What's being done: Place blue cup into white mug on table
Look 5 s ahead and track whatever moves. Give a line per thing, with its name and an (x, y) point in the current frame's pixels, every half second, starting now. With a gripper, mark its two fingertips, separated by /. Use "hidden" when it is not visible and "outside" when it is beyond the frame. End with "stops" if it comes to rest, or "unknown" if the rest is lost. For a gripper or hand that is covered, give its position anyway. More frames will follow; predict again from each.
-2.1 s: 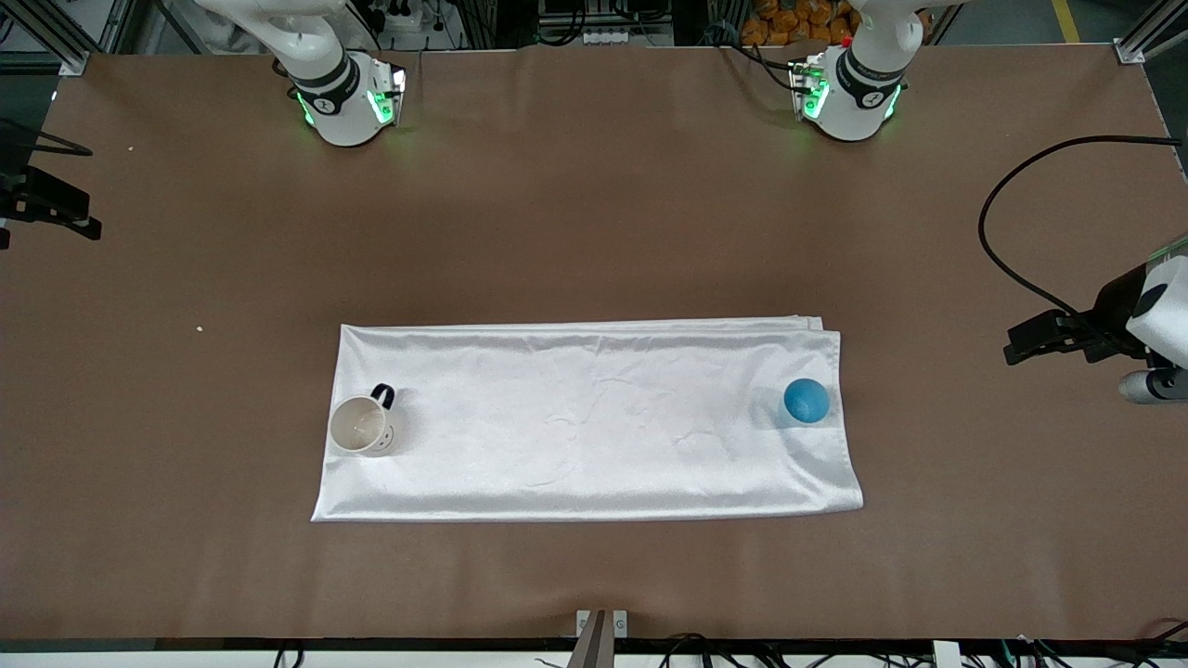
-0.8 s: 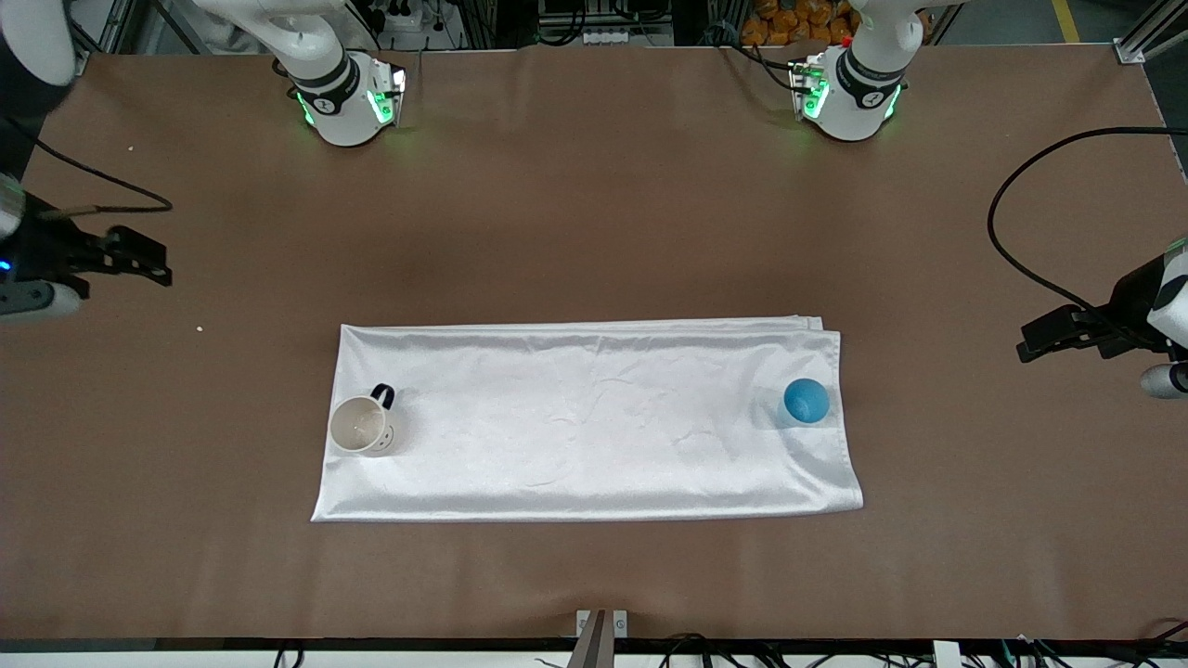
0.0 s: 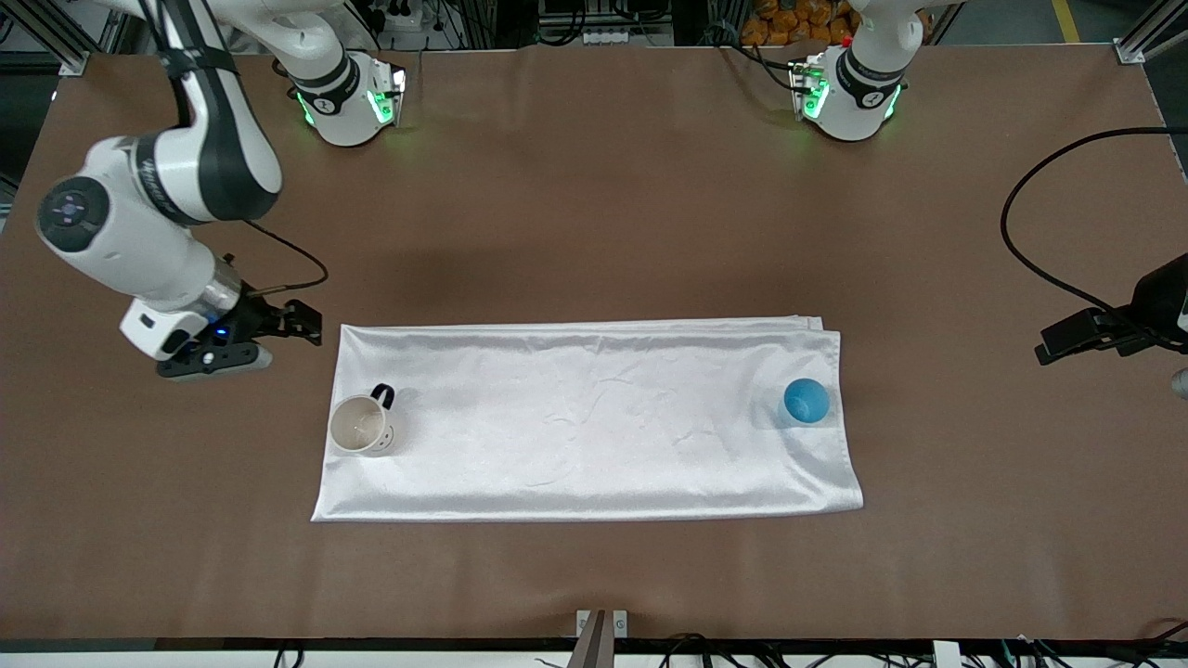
white mug with black handle: (362, 425) (362, 425) (362, 425) (362, 425) (362, 425) (358, 431) (362, 433) (391, 419) (434, 385) (485, 342) (533, 300)
robot's left gripper: (1042, 359)/(1115, 350) (1039, 363)/(1111, 354) (932, 390)/(999, 386) (896, 427)/(956, 423) (832, 431)/(891, 428) (826, 429)/(883, 426) (810, 422)/(866, 419) (801, 406)/(854, 403) (796, 394)/(848, 391) (804, 394)/(842, 391) (813, 393)/(829, 392)
robot's right gripper: (258, 350)/(315, 340) (322, 367)/(375, 358) (326, 374)/(377, 366) (333, 384)/(383, 376) (330, 398)/(379, 391) (345, 407)/(375, 403) (363, 406)/(368, 405) (394, 395)/(399, 395) (438, 351)/(444, 351) (504, 305)/(509, 306) (539, 272)/(544, 272)

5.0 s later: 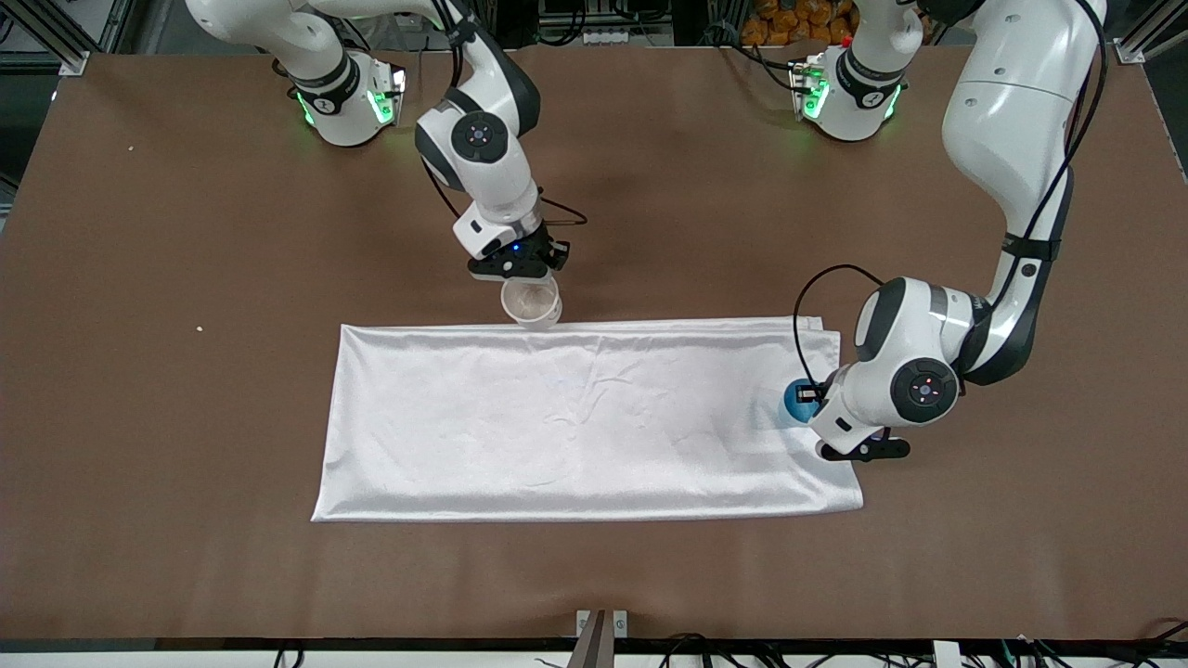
white mug with black handle: (533, 301) (541, 294) (550, 288) stops
blue cup: (804, 401) (803, 400) (803, 398) (802, 397) (796, 382) (760, 363) (739, 338) (697, 309) (646, 288) (595, 267) (562, 256)
robot's left gripper: (812, 393)/(831, 392) (817, 393)/(819, 393) (819, 397)/(821, 397) (822, 394)/(824, 394) (817, 376)/(820, 376) (776, 358)/(778, 358) (763, 329)/(765, 329) (726, 303)/(728, 303) (675, 269)/(677, 269) (619, 248)/(621, 248) (582, 244)/(584, 244)
robot's right gripper: (537, 273)/(542, 274) (561, 249)/(565, 250) (570, 247)/(579, 247) (544, 256)/(584, 263) (538, 260)/(583, 270) (536, 231)/(586, 245) (439, 296)/(492, 312) (283, 330)/(340, 338) (203, 308)/(262, 310) (187, 283)/(247, 286) (182, 276)/(241, 280)

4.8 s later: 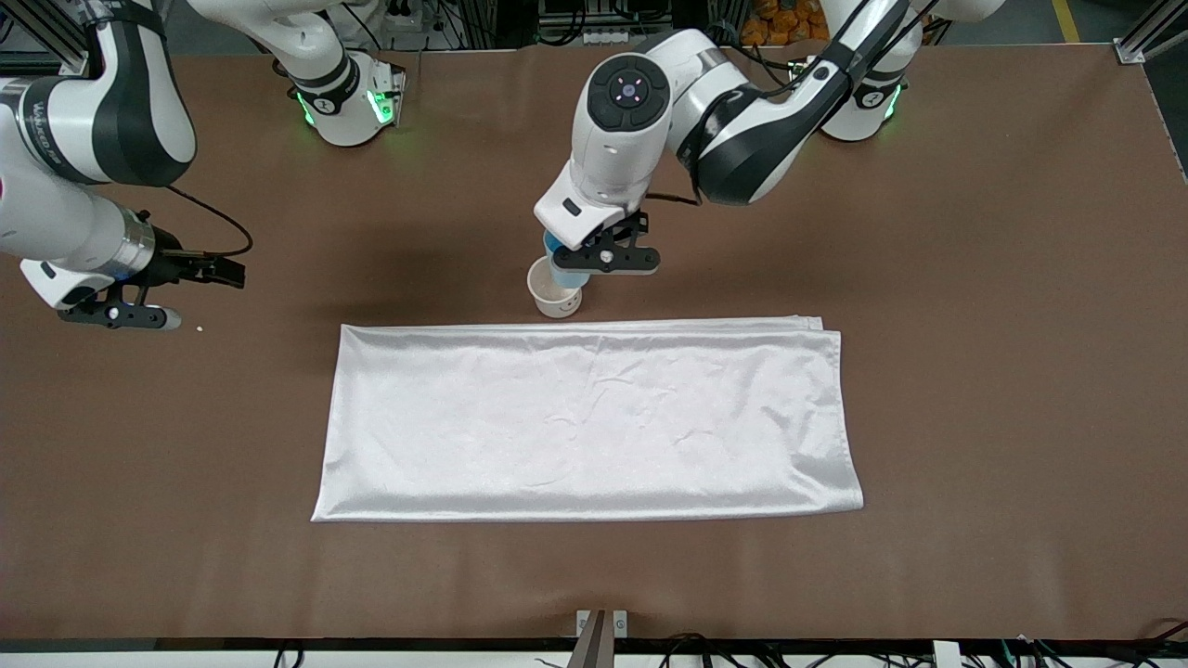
blue cup: (568, 256) (555, 259) (553, 272) (555, 278) stops
robot's left gripper: (591, 245)/(594, 245) (575, 243)/(577, 243) (561, 249)/(563, 249) (570, 261)/(572, 261) (569, 261)/(571, 261) (568, 265)/(570, 265) (568, 270)/(570, 270) (565, 271)/(571, 271) (561, 272)/(573, 271) (565, 275)/(578, 274) (611, 292)/(626, 289)
robot's right gripper: (179, 277)/(238, 281) (174, 270)/(234, 274) (108, 249)/(180, 249) (109, 250)/(181, 249) (117, 249)/(188, 248) (120, 248)/(190, 247) (122, 248)/(192, 247) (124, 249)/(195, 248) (125, 249)/(195, 248) (127, 250)/(197, 248) (96, 250)/(176, 242)

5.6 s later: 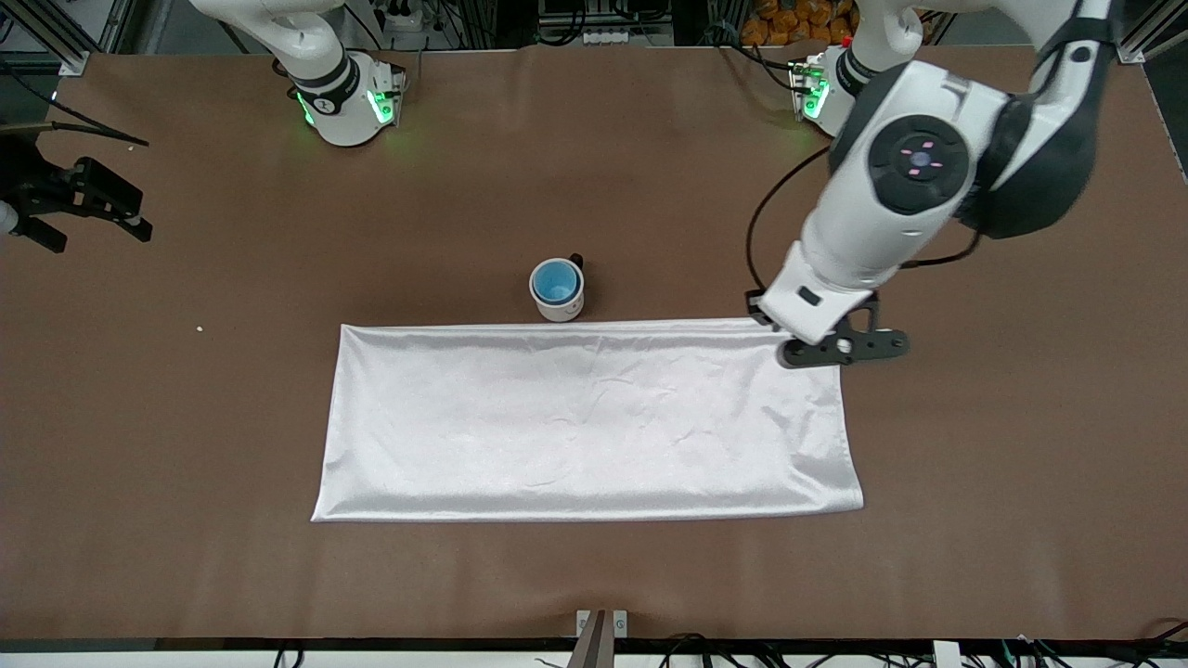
robot's left gripper: (775, 326)/(796, 324) (860, 347)/(883, 346) (960, 354)/(985, 356) (1025, 356)/(1055, 360) (1018, 356)/(1048, 360) (1000, 356)/(1031, 359) (978, 353)/(1010, 355) (986, 347)/(1019, 349) (1003, 311)/(1044, 313) (1035, 313)/(1079, 313) (1012, 314)/(1055, 315)
robot's right gripper: (68, 245)/(147, 235) (50, 243)/(129, 236) (53, 242)/(132, 234) (60, 239)/(139, 231) (62, 236)/(141, 227) (46, 215)/(126, 208) (35, 211)/(117, 205) (41, 213)/(122, 206) stops

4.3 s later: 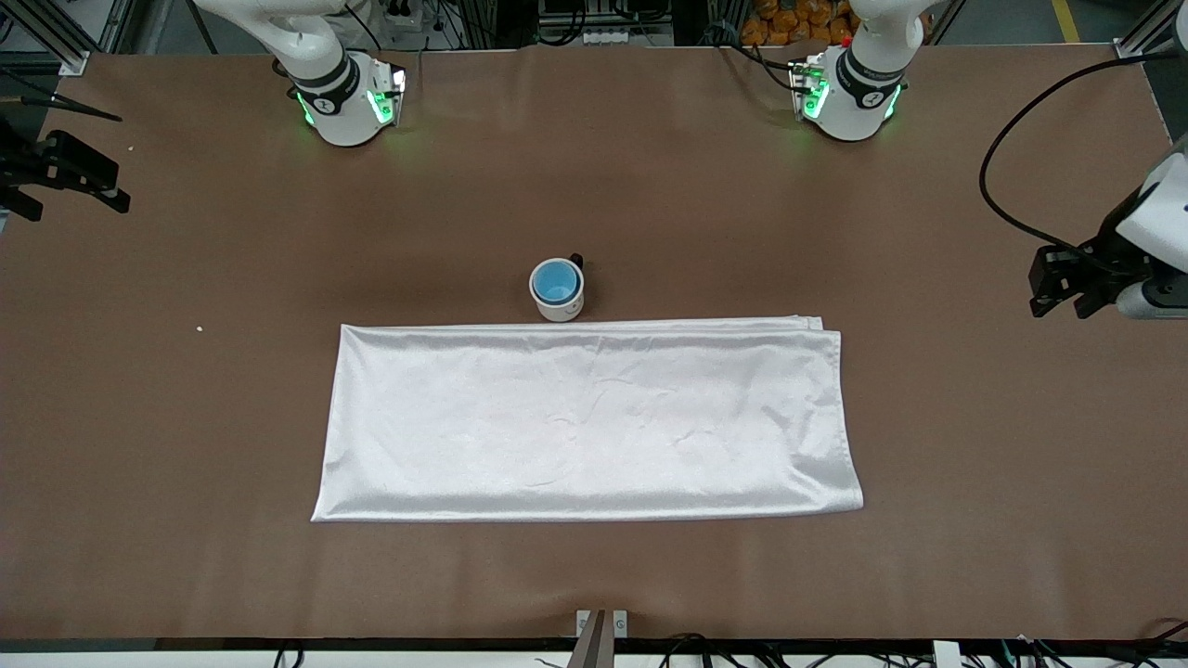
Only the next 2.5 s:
robot's left gripper: (1035, 312)/(1076, 312) (1012, 314)/(1055, 315) (1020, 314)/(1063, 314) (1018, 309)/(1062, 309) (1005, 304)/(1063, 305) (991, 292)/(1072, 294)

